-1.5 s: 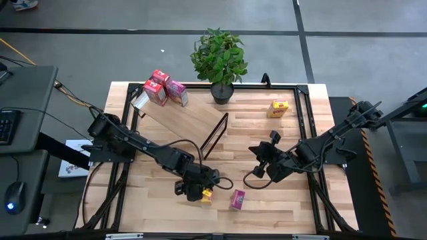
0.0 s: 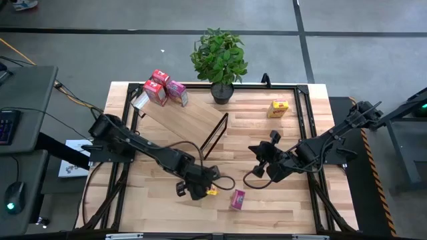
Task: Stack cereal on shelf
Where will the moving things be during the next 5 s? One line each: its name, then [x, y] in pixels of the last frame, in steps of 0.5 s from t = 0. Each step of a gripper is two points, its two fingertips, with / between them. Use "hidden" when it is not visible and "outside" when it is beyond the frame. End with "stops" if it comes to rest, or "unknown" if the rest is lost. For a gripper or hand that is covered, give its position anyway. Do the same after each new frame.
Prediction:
yellow cereal box: [209, 191] hidden hidden hidden hidden hidden [202, 108] [202, 106] [200, 105] stops
robot's left gripper: [209, 187]/[204, 190] [197, 136]/[195, 143] [198, 100]/[197, 106] [200, 103]/[198, 108] [199, 97]/[198, 103] [202, 105]/[200, 111] [198, 101]/[197, 107] [198, 100]/[197, 106] [200, 100]/[199, 106] [197, 101]/[196, 107] [197, 98]/[195, 107]

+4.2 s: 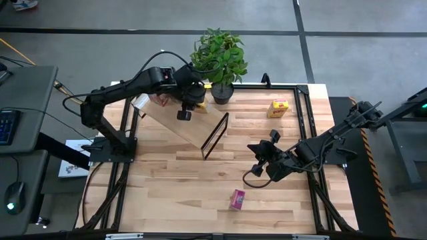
robot's left gripper: [200, 100]/[198, 106] [198, 100]/[196, 108] [197, 98]/[195, 107] [197, 98]/[193, 107] [197, 97]/[194, 108] [198, 94]/[194, 107] [198, 90]/[194, 103] [201, 83]/[199, 98] [186, 97]/[186, 113] [174, 116]/[172, 130] [172, 124]/[169, 138]
robot's right gripper: [247, 146]/[248, 146] [247, 146]/[247, 146] [247, 146]/[247, 146] [247, 146]/[247, 146] [247, 146]/[247, 146] [247, 146]/[247, 146] [247, 146]/[247, 146] [248, 144]/[248, 144] [247, 131]/[247, 131] [258, 109]/[268, 101] [279, 110]/[282, 97]

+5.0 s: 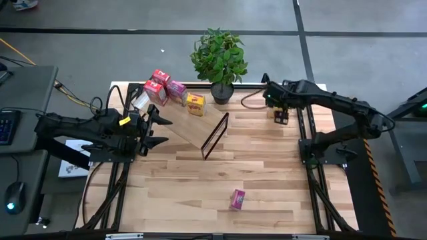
yellow cereal box: [278, 109] [278, 109] [278, 109] [278, 109] [277, 109] [276, 110] [263, 117] [230, 134] [211, 123] [203, 120] [200, 120]
robot's right gripper: [279, 110]/[282, 97] [283, 111]/[284, 97] [280, 109]/[280, 96] [278, 111]/[278, 99] [279, 112]/[280, 102] [278, 114]/[279, 108] [267, 119]/[268, 115] [241, 142]/[240, 137] [212, 123]/[213, 117] [209, 122]/[211, 116] [206, 122]/[208, 117]

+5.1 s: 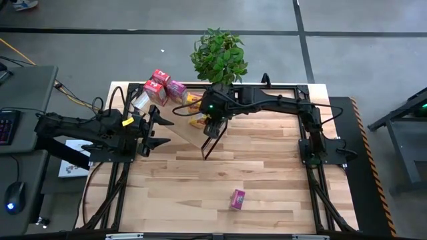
yellow cereal box: [199, 119] [195, 118] [195, 117] [195, 117] [195, 117] [195, 117] [194, 113] stops
robot's left gripper: [174, 125]/[171, 139] [174, 125]/[171, 139] [174, 125]/[171, 139] [180, 131]/[178, 143] [192, 137]/[192, 137] [193, 126]/[193, 126] [191, 120]/[191, 120] [187, 118]/[187, 118] [186, 116]/[186, 116] [179, 127]/[179, 127] [175, 139]/[175, 139]
robot's right gripper: [206, 122]/[208, 115] [196, 121]/[198, 111] [197, 118]/[198, 108] [215, 120]/[215, 119] [215, 118]/[215, 118] [212, 122]/[212, 122] [205, 123]/[205, 123] [202, 119]/[202, 119] [201, 118]/[201, 118] [219, 126]/[219, 126] [234, 164]/[234, 164]

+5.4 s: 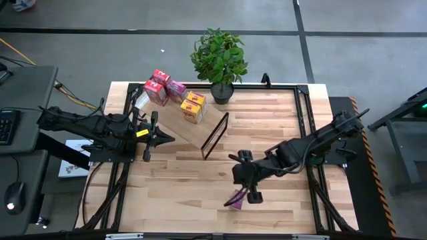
purple cereal box: [238, 199] [238, 199] [238, 199] [238, 199] [238, 199] hidden hidden hidden [205, 183] [201, 181] [200, 179]
robot's left gripper: [175, 139]/[175, 139] [176, 140]/[176, 140] [177, 141]/[177, 141] [178, 140]/[178, 140] [178, 139]/[178, 139] [178, 139]/[178, 139] [178, 139]/[178, 139] [178, 139]/[178, 139] [178, 140]/[178, 140] [190, 151]/[189, 155] [190, 159]/[183, 172]
robot's right gripper: [235, 183]/[235, 183] [233, 190]/[232, 177] [236, 197]/[229, 180] [244, 210]/[233, 196] [246, 203]/[234, 190] [245, 203]/[233, 190] [243, 205]/[231, 193] [239, 202]/[234, 197] [222, 189]/[218, 183] [206, 184]/[204, 177] [207, 181]/[205, 173]

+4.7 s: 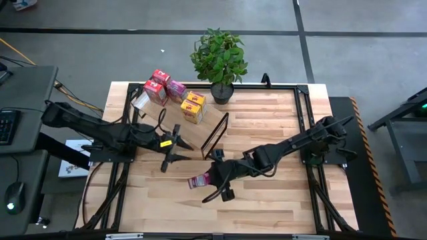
purple cereal box: [199, 181] [198, 177] [195, 172] [192, 166] [191, 163] [191, 162] [188, 157] [175, 131] [164, 112] stops
robot's left gripper: [194, 150]/[191, 158] [191, 158]/[184, 173] [193, 159]/[190, 175] [193, 162]/[190, 178] [192, 157]/[191, 172] [192, 160]/[192, 166] [192, 159]/[192, 166] [185, 146]/[185, 153] [162, 112]/[165, 117] [163, 116]/[166, 121] [164, 114]/[168, 118]
robot's right gripper: [206, 183]/[204, 175] [205, 179]/[204, 172] [200, 174]/[200, 167] [198, 167]/[198, 160] [195, 167]/[195, 159] [196, 166]/[196, 159] [195, 165]/[195, 157] [205, 164]/[205, 147] [213, 163]/[213, 147] stops

